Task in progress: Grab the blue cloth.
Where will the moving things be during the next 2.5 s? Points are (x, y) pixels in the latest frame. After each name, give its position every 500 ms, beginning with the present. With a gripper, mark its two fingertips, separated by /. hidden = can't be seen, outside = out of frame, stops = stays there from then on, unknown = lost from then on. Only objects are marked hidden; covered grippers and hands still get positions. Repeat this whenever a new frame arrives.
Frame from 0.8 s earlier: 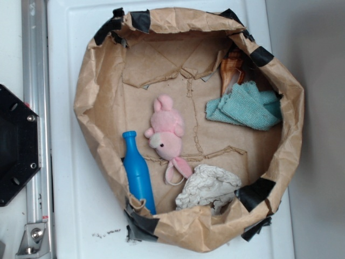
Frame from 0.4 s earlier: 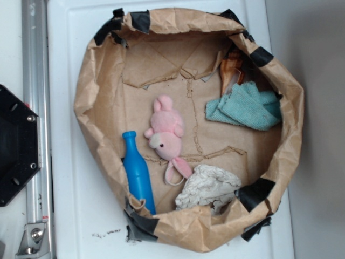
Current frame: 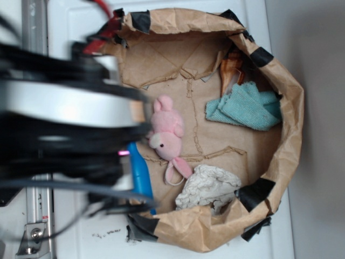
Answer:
blue cloth: (244, 107) (244, 107) (244, 105) (241, 103) (230, 108) (215, 119)
robot gripper: (121, 89)/(121, 148) (192, 70)/(189, 123) (239, 66)/(233, 108) (243, 80)/(238, 107) (226, 92)/(224, 103) (205, 100)/(203, 112)

